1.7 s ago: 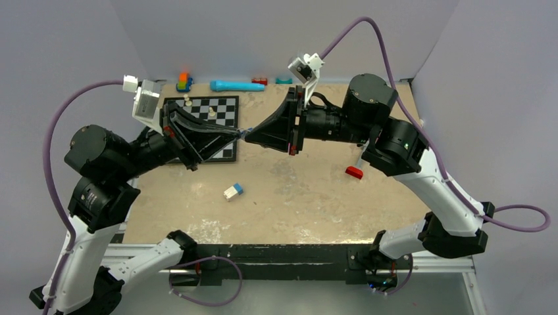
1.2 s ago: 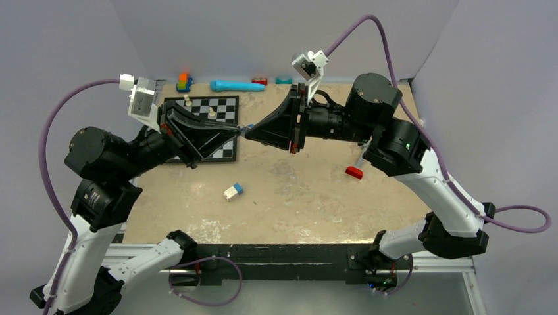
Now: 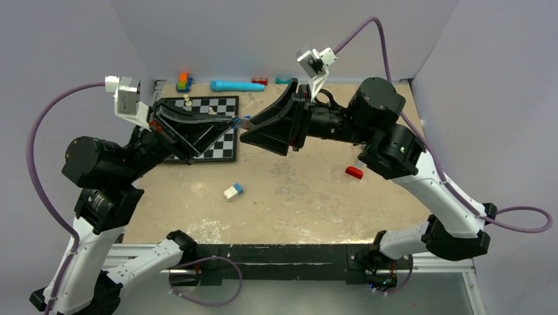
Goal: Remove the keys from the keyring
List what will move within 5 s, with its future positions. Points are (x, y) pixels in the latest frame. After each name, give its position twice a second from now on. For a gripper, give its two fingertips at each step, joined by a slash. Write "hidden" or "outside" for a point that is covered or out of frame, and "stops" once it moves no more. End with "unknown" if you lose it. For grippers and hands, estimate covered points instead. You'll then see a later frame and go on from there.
blue plastic key tag: (242, 121) (241, 125) (243, 130) (243, 133) (247, 139) (251, 147) (254, 156) (255, 158) (250, 157) (250, 154) (251, 151)
small metal keyring: (236, 123) (237, 125) (238, 127) (239, 128) (242, 131) (248, 137) (254, 144) (254, 147) (252, 148) (251, 147) (250, 143)
silver metal key: (246, 124) (246, 127) (247, 129) hidden hidden (258, 141) (263, 146) (262, 149) (261, 150) stops
robot's left gripper: (234, 118)/(234, 118) (236, 121)/(236, 121) (238, 124)/(238, 124) (239, 124)/(239, 124) (238, 123)/(238, 124) (221, 118)/(229, 135) (244, 132)/(248, 144) (247, 137)/(250, 146) (249, 138)/(251, 147) (249, 138)/(250, 145) (250, 141)/(250, 142)
robot's right gripper: (241, 136)/(243, 124) (253, 127)/(255, 114) (245, 121)/(247, 112) (241, 126)/(242, 122) (242, 125)/(242, 125) (253, 132)/(253, 132) (259, 140)/(259, 140) (257, 143)/(257, 143) stops

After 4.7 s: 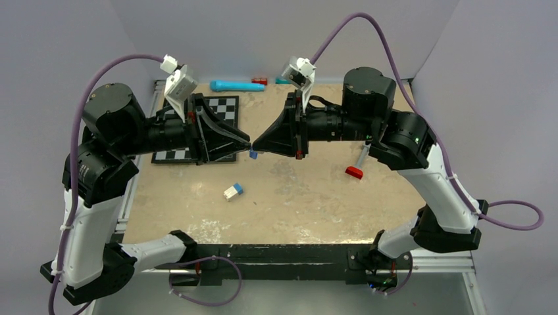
blue plastic key tag: (253, 153) (250, 149) (248, 145) (245, 140) (240, 138) (239, 129) (250, 139) (250, 149) (249, 154) stops
small metal keyring: (251, 146) (249, 140) (246, 134) (244, 128) (241, 124) (238, 116) (250, 127) (249, 138) (247, 142) stops
silver metal key: (259, 151) (257, 145) (255, 140) (253, 134) (249, 129) (247, 122) (259, 132) (258, 141) stops
robot's left gripper: (249, 139)/(250, 144) (251, 141)/(251, 141) (250, 141)/(250, 141) (245, 122)/(245, 122) (238, 115)/(238, 115) (223, 109)/(223, 116) (199, 113)/(203, 139) (245, 125)/(249, 145) (247, 135)/(249, 144) (248, 143)/(248, 143) (248, 143)/(248, 143)
robot's right gripper: (254, 144)/(254, 144) (253, 144)/(253, 144) (252, 145)/(252, 145) (247, 127)/(247, 127) (244, 121)/(244, 121) (242, 113)/(242, 113) (254, 123)/(254, 123) (256, 133)/(256, 133) (249, 138)/(249, 138) (249, 140)/(249, 140) (249, 151)/(252, 134)

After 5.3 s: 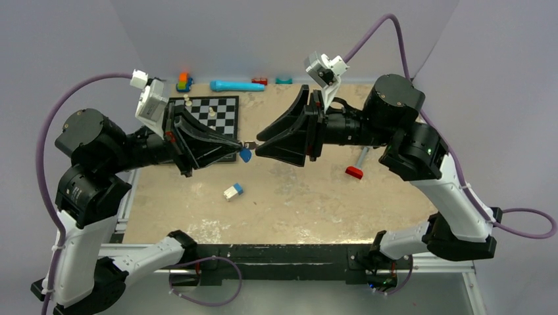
blue plastic key tag: (246, 155) (247, 155) (247, 153) (247, 152) (244, 154) (241, 157) (241, 155) (240, 151) (241, 147) (242, 144) (243, 142)
small metal keyring: (243, 145) (243, 145) (244, 143) (243, 142) (242, 142) (242, 143) (242, 140) (243, 136) (243, 132) stops
silver metal key: (253, 145) hidden (253, 143) (253, 142) hidden hidden hidden (256, 144) (255, 141) (254, 137) (253, 134)
robot's left gripper: (242, 144)/(242, 144) (244, 144)/(244, 144) (243, 142)/(243, 142) (242, 141)/(242, 141) (242, 140)/(242, 140) (242, 140)/(242, 140) (242, 138)/(242, 138) (241, 131)/(241, 131) (241, 126)/(241, 126) stops
robot's right gripper: (256, 149)/(257, 136) (243, 144)/(244, 138) (247, 145)/(248, 138) (251, 145)/(252, 137) (244, 144)/(245, 137) (245, 142)/(245, 141) (246, 141)/(246, 141) (246, 140)/(246, 139) (246, 144)/(247, 134) (251, 142)/(252, 127) (237, 138)/(238, 128)

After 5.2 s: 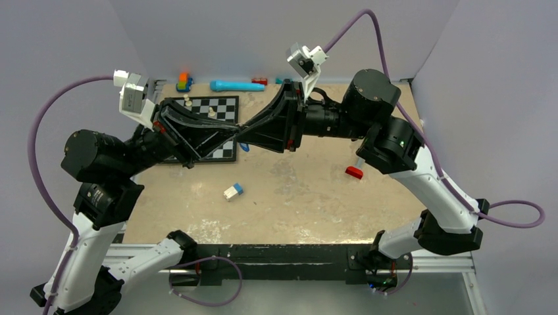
blue plastic key tag: (243, 143) (242, 144) (239, 146) (247, 151) (246, 156) (243, 157) (242, 156) (239, 152) (236, 149) (233, 144) (248, 150)
small metal keyring: (241, 130) (238, 131) (239, 133) (248, 138) (245, 143) (243, 144) (242, 143) (239, 138) (236, 134) (235, 129) (249, 137)
silver metal key: hidden (255, 141) (255, 141) (265, 147) (262, 151) (258, 151) (256, 150) (254, 147) (251, 144) (250, 140) (264, 147)
robot's left gripper: (240, 126)/(240, 126) (238, 127)/(238, 127) (237, 123)/(238, 131) (218, 120)/(225, 143) (243, 124)/(246, 141) (244, 137)/(245, 140) (244, 137)/(244, 139) (239, 129)/(239, 130) (234, 122)/(234, 123) (230, 115)/(231, 127) (218, 124)/(220, 145)
robot's right gripper: (237, 135)/(238, 130) (240, 133)/(240, 129) (242, 133)/(242, 133) (251, 137)/(251, 137) (248, 143)/(248, 143) (243, 142)/(243, 142) (242, 143)/(242, 143) (240, 138)/(240, 138) (236, 133)/(236, 133) (235, 128)/(235, 128) (253, 137)/(253, 137)

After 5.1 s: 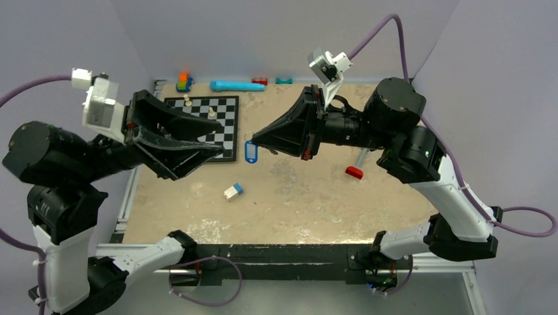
blue plastic key tag: (251, 151) (255, 159) (254, 164) (252, 163) (249, 163) (246, 163) (243, 156) (244, 154) stops
small metal keyring: (251, 138) (252, 148) (250, 152) (249, 152) (247, 153) (245, 154) (244, 145) stops
silver metal key: (267, 148) (268, 154) (266, 158) (265, 158) (262, 158) (257, 157) hidden (259, 152) stops
robot's left gripper: (221, 124)/(224, 144) (251, 138)/(253, 150) (247, 145)/(248, 156) (249, 150)/(249, 150) (245, 152)/(245, 152) (243, 151)/(243, 151) (244, 145)/(244, 145) (244, 141)/(244, 141) (243, 138)/(243, 138) (243, 134)/(243, 134) (238, 123)/(243, 150)
robot's right gripper: (253, 137)/(253, 137) (255, 147)/(255, 147) (252, 149)/(252, 149) (250, 151)/(250, 151) (244, 159)/(248, 137) (254, 151)/(257, 139) (246, 148)/(248, 141) (247, 145)/(247, 145) stops

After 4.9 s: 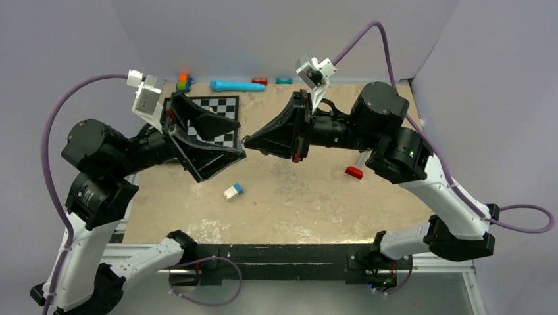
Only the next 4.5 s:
blue plastic key tag: (242, 149) (253, 159) (253, 165) (253, 164) (252, 166) (251, 163) (248, 162) (248, 154) (245, 146) (240, 137)
small metal keyring: (243, 140) (249, 150) (252, 153) (253, 154) (253, 155) (253, 153) (249, 149) (249, 141) (244, 131) (239, 123)
silver metal key: (258, 148) (267, 157) (267, 159) (267, 160) (267, 160) (266, 160) (263, 157) (263, 150) (258, 141) (254, 132)
robot's left gripper: (239, 123)/(244, 150) (242, 134)/(243, 149) (251, 147)/(252, 154) (251, 152)/(251, 158) (252, 152)/(251, 157) (251, 154)/(251, 154) (250, 147)/(250, 147) (250, 141)/(250, 141) (246, 129)/(246, 129) (240, 118)/(240, 118)
robot's right gripper: (246, 141)/(246, 141) (256, 151)/(256, 151) (255, 154)/(255, 154) (255, 154)/(255, 154) (254, 154)/(254, 154) (254, 155)/(254, 155) (250, 150)/(250, 150) (250, 144)/(250, 144) (246, 132)/(246, 132) (240, 123)/(240, 123)

